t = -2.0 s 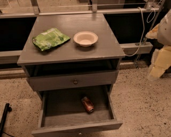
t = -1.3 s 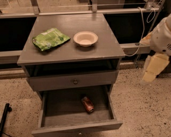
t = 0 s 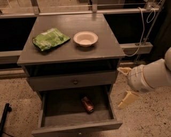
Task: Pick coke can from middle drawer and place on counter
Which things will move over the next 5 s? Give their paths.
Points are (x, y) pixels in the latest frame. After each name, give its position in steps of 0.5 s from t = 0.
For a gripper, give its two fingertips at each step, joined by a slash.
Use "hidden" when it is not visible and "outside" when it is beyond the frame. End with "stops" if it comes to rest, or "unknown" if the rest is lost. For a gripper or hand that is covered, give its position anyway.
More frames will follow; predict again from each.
red coke can: (88, 105) (88, 105) (88, 105) (88, 105) (88, 105) (88, 105) (88, 105) (87, 104) (87, 103) (87, 99) (88, 95)
robot gripper: (118, 69)/(118, 108) (103, 81)/(98, 114) (98, 85)/(90, 115) (97, 86)/(86, 113) (94, 88)/(83, 112) (93, 92)/(82, 114) (92, 97)/(82, 116) (91, 98)/(83, 112) (90, 99)/(84, 107) (90, 94)/(85, 105) (90, 89)/(86, 102)

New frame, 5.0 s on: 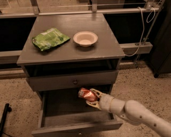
red coke can: (88, 95) (93, 92) (104, 82) (109, 71) (109, 62) (108, 55) (106, 47) (105, 47) (104, 48) stops
robot gripper: (90, 89)/(86, 102) (95, 85)/(93, 99) (104, 74)/(105, 90) (109, 63)/(111, 79) (110, 54)/(111, 70) (108, 47)/(109, 62) (107, 40)/(107, 53) (106, 40)/(106, 53) (105, 40)/(105, 52) (105, 40)/(106, 54) (107, 37)/(108, 59)

